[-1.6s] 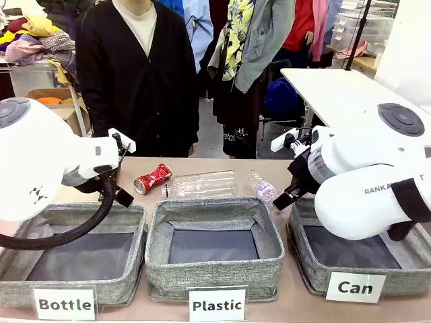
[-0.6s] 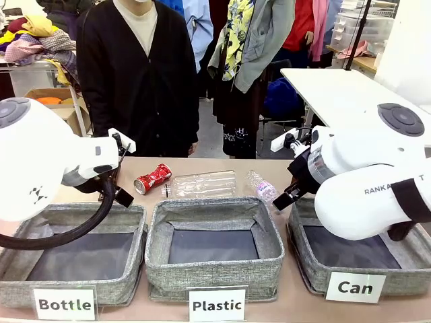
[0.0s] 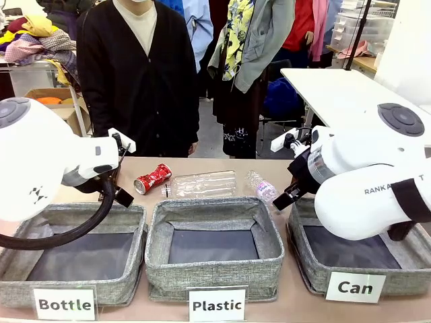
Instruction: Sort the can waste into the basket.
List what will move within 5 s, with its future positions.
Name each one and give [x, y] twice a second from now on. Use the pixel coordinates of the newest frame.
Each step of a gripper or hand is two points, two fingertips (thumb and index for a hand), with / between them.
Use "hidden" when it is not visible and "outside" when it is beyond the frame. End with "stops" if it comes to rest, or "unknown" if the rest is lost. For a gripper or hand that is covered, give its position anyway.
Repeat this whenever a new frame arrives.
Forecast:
brown glass bottle: hidden hidden [303, 168] [303, 168] [303, 168] [303, 168] [303, 168] [303, 168] [300, 164] [282, 149] [265, 133]
hand on the right: [193, 150]/[189, 155] [193, 150]/[189, 154] [193, 149]/[189, 154] [193, 149]/[189, 154] [194, 150]/[190, 155] [197, 151]/[193, 156] [200, 153]/[199, 157] [211, 153]/[215, 156] [243, 138]/[249, 142] [256, 128]/[263, 129] [269, 118]/[277, 115]
robot's left gripper: [129, 204]/[105, 189] [129, 204]/[105, 189] [163, 203]/[142, 191] [94, 172]/[90, 176] outside outside outside outside [95, 132]/[68, 140] [127, 147]/[101, 144] [130, 147]/[104, 144]
robot's right gripper: [297, 188]/[275, 204] [297, 188]/[275, 204] [286, 192]/[261, 200] [321, 173]/[318, 156] [397, 182]/[398, 155] [412, 187]/[415, 156] stops

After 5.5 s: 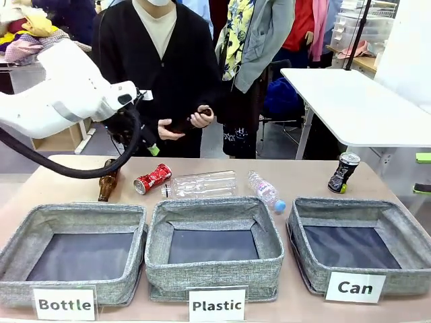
brown glass bottle: [188, 122] [168, 130] [114, 184] [104, 238] [110, 245] [116, 252] [105, 252] [99, 252] stops
hand on the left: [171, 121]/[185, 135] [159, 119]/[164, 137] [117, 157]/[100, 180] [115, 200]/[96, 224] [140, 155]/[135, 171] [165, 110]/[174, 117] [165, 112]/[173, 118] [165, 112]/[173, 118] outside outside [118, 168]/[106, 173]
hand on the right: [199, 110]/[207, 116] [195, 120]/[201, 129] [197, 152]/[200, 157] [195, 146]/[196, 151] [192, 150]/[194, 154] [189, 154]/[192, 158] [190, 155]/[194, 159] [193, 155]/[197, 159] [198, 155]/[201, 159] stops
robot's left gripper: [157, 152]/[137, 149] [77, 137]/[62, 136] outside outside outside outside [97, 145]/[85, 141] [141, 165]/[130, 156] [155, 176]/[142, 164] [157, 165]/[144, 154] [76, 142]/[74, 135]

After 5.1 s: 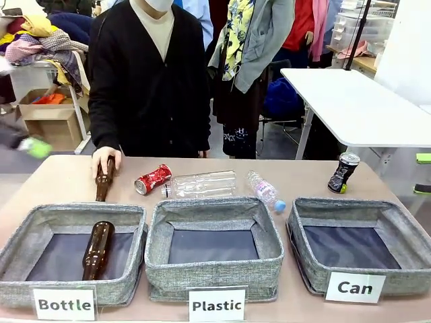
brown glass bottle: [104, 178] [90, 200] [75, 222] [71, 237] [74, 244] stops
hand on the left: [118, 168]/[106, 173] [105, 185]/[91, 193] [91, 202]/[76, 212] [91, 201]/[76, 214] [111, 177]/[100, 191] [176, 114]/[182, 120] [168, 115]/[171, 121] [168, 116]/[171, 121] [169, 115]/[173, 121] [178, 116]/[182, 122] [188, 117]/[191, 124]
hand on the right: [201, 156]/[204, 159] [198, 156]/[201, 159] [194, 155]/[197, 159] [193, 155]/[196, 159] [193, 155]/[196, 159] [193, 155]/[197, 159] [190, 154]/[193, 158] [193, 155]/[196, 159] [194, 154]/[197, 159] [202, 155]/[206, 160] [220, 146]/[224, 151]
robot's left gripper: [43, 153]/[46, 147] outside outside outside [21, 141]/[14, 146] [70, 146]/[54, 147] [83, 133]/[62, 135] [139, 155]/[119, 150] [153, 179]/[134, 172] [161, 184]/[146, 175] [160, 183]/[150, 176]

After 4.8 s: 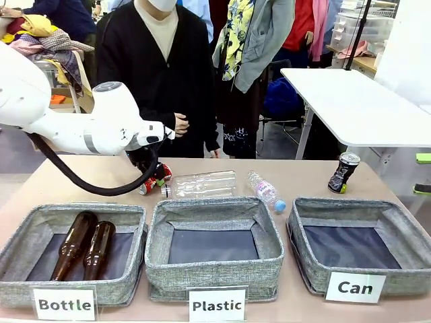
crushed red can: [154, 179] [150, 176] [131, 164] [85, 165] [89, 179] [94, 190] [98, 192] [102, 193] [160, 192] [273, 195] [349, 213]
small plastic bottle with blue cap: [265, 191] [265, 191] [263, 189] [254, 185] [231, 206] [215, 224] [223, 232] [232, 241] stops
hand on the left: [185, 116]/[189, 123] [189, 117]/[194, 125] [186, 120]/[192, 129] [183, 122]/[189, 132] [175, 123]/[180, 135] [168, 124]/[174, 136] [171, 123]/[177, 134] [173, 122]/[181, 132] [162, 122]/[170, 132] [161, 122]/[170, 132] [148, 131]/[156, 141]
hand on the right: [213, 156]/[217, 160] [231, 144]/[236, 150] [244, 175]/[261, 177] [246, 167]/[261, 172] [224, 182]/[239, 183] [206, 192]/[221, 188] [207, 174]/[216, 175] [207, 157]/[211, 161] [191, 155]/[193, 159] [198, 156]/[201, 160] [193, 155]/[196, 159]
robot's left gripper: [156, 181]/[155, 181] [156, 181]/[153, 179] [144, 165]/[137, 160] [80, 180]/[82, 171] [64, 193]/[69, 183] [115, 204]/[123, 195] [118, 201]/[126, 191] [110, 202]/[115, 195] [167, 205]/[175, 195] [281, 208]/[287, 197] [362, 234]/[365, 222]
robot's right gripper: [414, 188]/[417, 158] [414, 188]/[417, 158] [414, 188]/[417, 158] [414, 188]/[417, 158] [414, 188]/[417, 158] [414, 188]/[417, 158] [414, 188]/[417, 158] [414, 188]/[417, 158] [414, 188]/[417, 158] [414, 188]/[417, 158] outside

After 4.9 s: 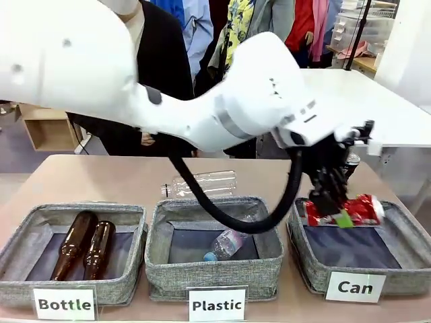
crushed red can: [343, 211] [369, 221] [363, 245] [357, 256] stops
small plastic bottle with blue cap: [230, 240] [230, 240] [230, 240] [230, 240] [230, 240] [230, 240] [241, 247] [243, 249] stops
large clear plastic bottle: [201, 186] [201, 186] [202, 187] [200, 186] [190, 173] [194, 194] [196, 218] [196, 223] stops
hand on the left: [148, 131]/[156, 141] outside outside [152, 133]/[161, 142] [151, 129]/[161, 140] [150, 129]/[159, 141] [150, 130]/[159, 141] [152, 129]/[163, 140] [155, 128]/[163, 138] [156, 127]/[165, 137] [150, 129]/[160, 137]
hand on the right: [193, 155]/[196, 159] outside [193, 176]/[197, 184] [195, 178]/[195, 187] [186, 160]/[194, 170] [187, 185]/[201, 194] [190, 182]/[203, 185] [212, 157]/[218, 163] outside [200, 157]/[203, 161] [193, 157]/[195, 161]
robot's left gripper: [351, 226]/[354, 214] [384, 239]/[385, 226] [375, 235]/[377, 214] [369, 225]/[372, 197] [340, 199]/[342, 175] [329, 188]/[339, 161] [331, 201]/[343, 173] [322, 191]/[333, 165] [205, 139]/[208, 123] [62, 155]/[74, 159] [14, 164]/[33, 184]
robot's right gripper: outside outside outside outside outside outside outside outside [388, 167]/[391, 136] [296, 170]/[294, 138] [301, 176]/[301, 143]

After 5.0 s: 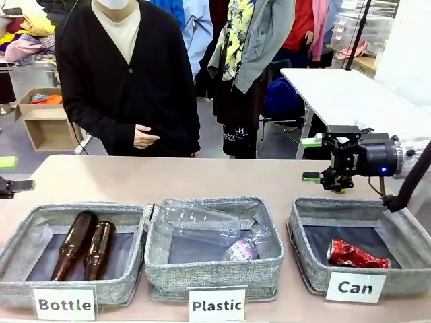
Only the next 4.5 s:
hand on the left: [150, 129]/[160, 137] [158, 126]/[164, 131] [162, 124]/[167, 127] [164, 123]/[168, 127] [164, 122]/[170, 127] outside outside outside outside outside
hand on the right: [193, 157]/[195, 161] [194, 157]/[197, 161] [197, 157]/[200, 161] [198, 157]/[201, 161] [198, 157]/[201, 161] [190, 111]/[192, 110] [183, 65]/[182, 59] [175, 20]/[172, 8] outside outside
robot's right gripper: [301, 176]/[301, 143] [295, 179]/[294, 146] [295, 179]/[294, 146] [295, 179]/[294, 146] [349, 162]/[335, 147] outside/[410, 127] [419, 133]/[392, 131] [421, 149]/[403, 150] [396, 160]/[381, 167] [365, 170]/[353, 179]

